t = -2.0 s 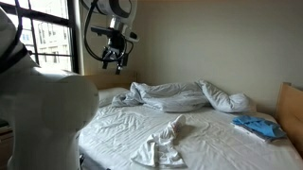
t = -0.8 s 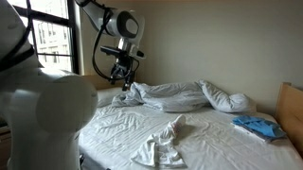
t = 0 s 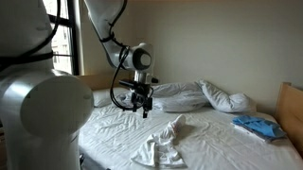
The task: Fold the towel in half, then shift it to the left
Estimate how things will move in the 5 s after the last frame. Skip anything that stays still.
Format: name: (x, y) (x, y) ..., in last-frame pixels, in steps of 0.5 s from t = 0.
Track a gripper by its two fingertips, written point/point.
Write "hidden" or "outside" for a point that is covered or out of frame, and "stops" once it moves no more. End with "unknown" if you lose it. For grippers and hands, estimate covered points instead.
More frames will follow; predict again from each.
gripper: (144, 118)/(135, 112) (143, 138)/(135, 131) (153, 145)/(145, 139) (160, 139)/(152, 135) (158, 132)/(149, 131) (166, 122)/(157, 120) (167, 123)/(158, 121) (170, 132)/(161, 128) (173, 135)/(164, 130) (177, 141)/(170, 137) (178, 139)/(175, 137)

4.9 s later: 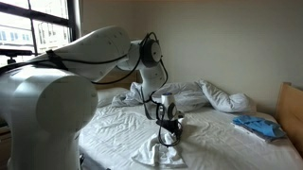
gripper: (178, 139)/(174, 137) (182, 139)/(180, 138) (185, 142)/(180, 140) (185, 143)/(177, 138) (179, 147)/(170, 141) (178, 145)/(169, 139) (167, 147)/(158, 139) (164, 162)/(155, 153) (163, 164)/(153, 156) (164, 168)/(154, 161) (163, 167)/(158, 164)

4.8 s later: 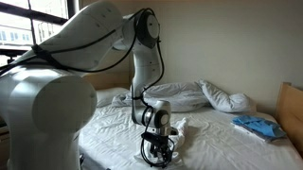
white towel: (164, 147) (164, 147) (165, 147) (169, 141) (174, 132) (177, 129) (180, 127) (181, 128) (183, 129) stops
gripper: (164, 168)/(157, 163) (162, 165)/(160, 164) (165, 158)/(164, 157) (170, 141)/(169, 141) (176, 126)/(175, 126) (183, 111)/(183, 111) (188, 109)/(187, 109) (190, 114)/(189, 114) (192, 114)/(187, 114) (192, 110)/(183, 110) (187, 115)/(177, 115)

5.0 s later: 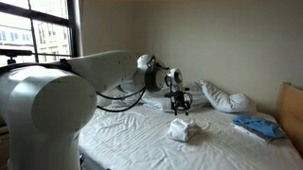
white towel: (183, 129) (183, 129) (183, 130) (183, 131) (183, 131) (183, 130) (181, 126) (174, 115) (158, 107) (141, 105) (130, 112)
gripper: (187, 115)/(177, 115) (186, 121)/(175, 120) (187, 128)/(177, 126) (189, 134)/(180, 131) (186, 139)/(179, 134) (183, 137)/(180, 134) (181, 132)/(178, 130) (173, 118)/(171, 117) (158, 109)/(155, 108) (141, 107)/(138, 107) (130, 112)/(128, 112)

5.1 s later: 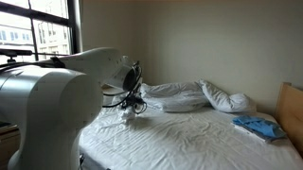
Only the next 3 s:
gripper: (129, 113)/(126, 113) (130, 117)/(126, 117) (138, 114)/(129, 114) (152, 104)/(142, 105) (168, 100)/(159, 101) (176, 104)/(167, 104) (179, 114)/(170, 113)

